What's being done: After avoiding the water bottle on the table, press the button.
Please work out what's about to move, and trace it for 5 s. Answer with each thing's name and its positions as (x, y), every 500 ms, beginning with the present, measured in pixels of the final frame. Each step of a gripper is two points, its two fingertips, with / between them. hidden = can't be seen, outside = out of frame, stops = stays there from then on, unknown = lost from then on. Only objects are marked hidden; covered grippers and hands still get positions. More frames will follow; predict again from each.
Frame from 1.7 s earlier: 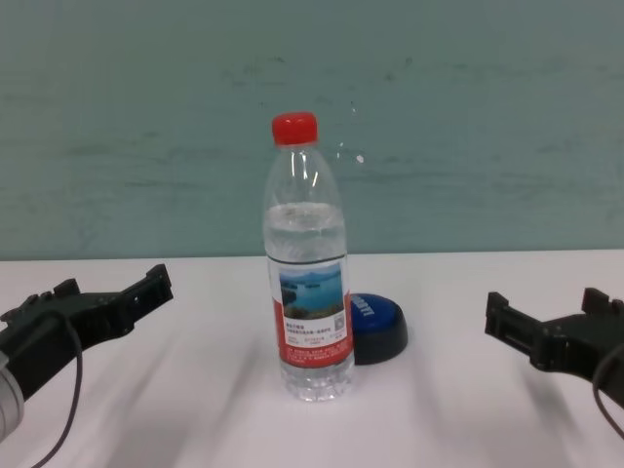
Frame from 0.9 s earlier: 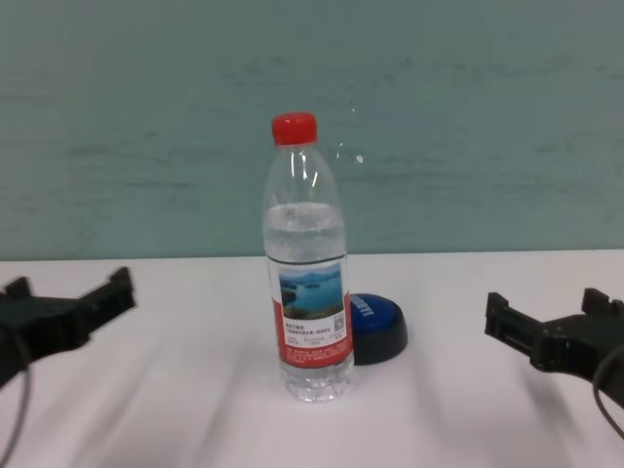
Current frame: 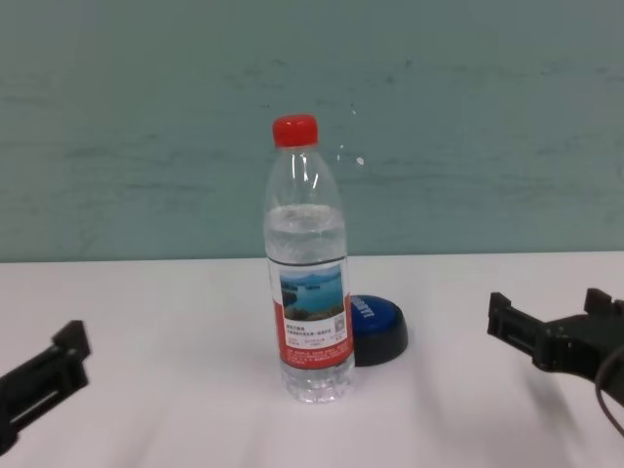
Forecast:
robot's left gripper: outside/(80, 324) (76, 293)/(175, 332) (153, 285)/(241, 333) (168, 282)/(253, 330) (167, 282)/(252, 331) (143, 288)/(231, 342) (56, 283)/(150, 343) outside/(55, 324) outside/(41, 275) (22, 213)/(91, 256) (81, 210)/(142, 249)

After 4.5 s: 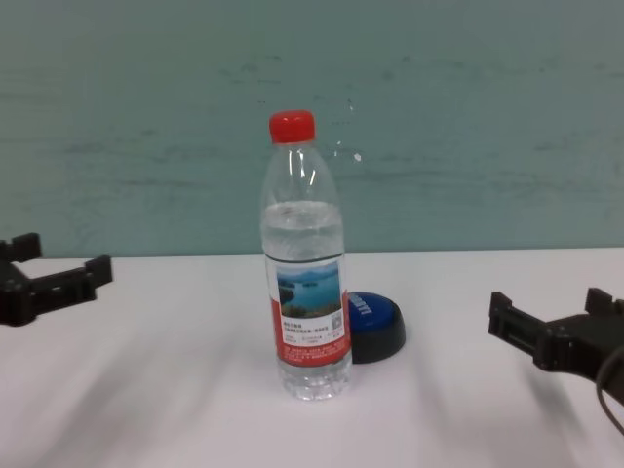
robot's left gripper: (22, 213)/(91, 256) (81, 210)/(142, 249) (133, 216)/(188, 254) (155, 223)/(208, 261) (152, 219)/(207, 257) (144, 215)/(201, 254) (144, 215)/(201, 253) (132, 201)/(194, 241) (130, 199)/(199, 242) (151, 229)/(228, 272) (159, 251)/(244, 293)

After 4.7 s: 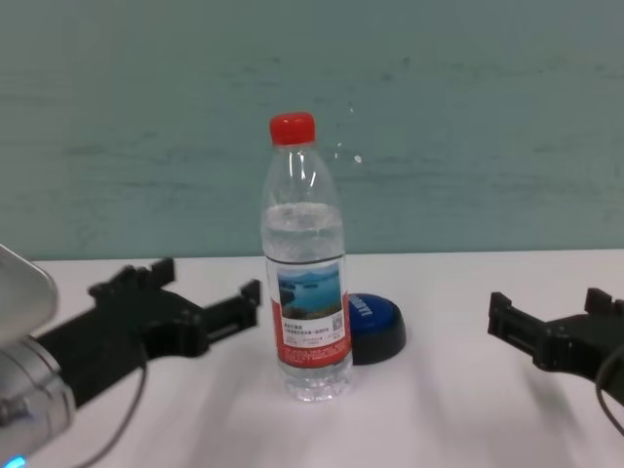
robot's left gripper: (159, 241)/(239, 284) (151, 256)/(237, 297) (140, 259)/(226, 300) (158, 260)/(248, 305) (170, 281)/(265, 333) (160, 310)/(261, 367) (121, 319)/(227, 374) (63, 323)/(170, 375) (65, 307)/(167, 354) (89, 305)/(186, 349) (96, 307)/(191, 352)

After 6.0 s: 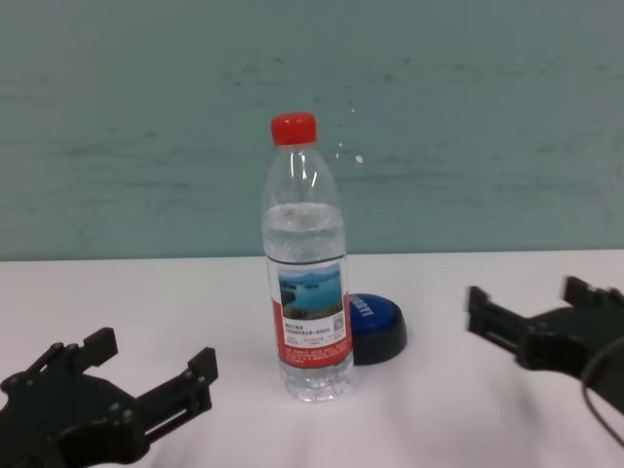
robot's right gripper: (469, 265)/(561, 260) (441, 254)/(530, 241) (451, 269)/(531, 250) (462, 296)/(534, 270) (471, 318)/(540, 279) (504, 322)/(571, 277) (532, 322)/(597, 278) (563, 304)/outside (599, 287)/outside (592, 282)/outside (540, 242)/(603, 214)

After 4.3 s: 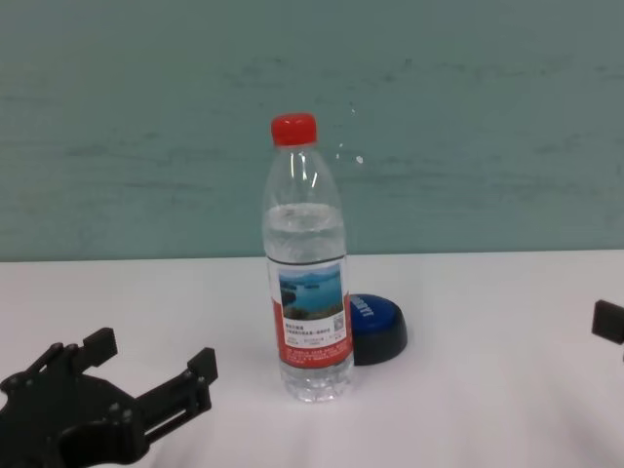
robot's right gripper: (598, 289)/outside (565, 260)/outside (502, 221)/(563, 195) (471, 215)/(529, 192) (449, 225)/(506, 202) (431, 230)/(487, 208) (413, 235)/(468, 212) (399, 238)/(453, 215) (392, 243)/(446, 221) (381, 254)/(434, 231) (377, 272)/(429, 249)

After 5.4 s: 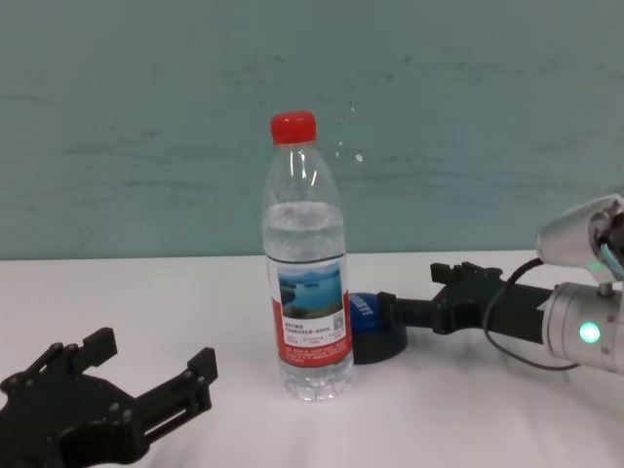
robot's right gripper: (378, 282)/(429, 258) (376, 283)/(427, 259) (374, 256)/(426, 231) (384, 213)/(438, 189) (432, 194)/(490, 170) (497, 182)/(560, 158) (532, 191)/(600, 167) (541, 211)/(613, 189) (531, 236)/(605, 216) (510, 262)/(584, 244) (483, 288)/(554, 265)

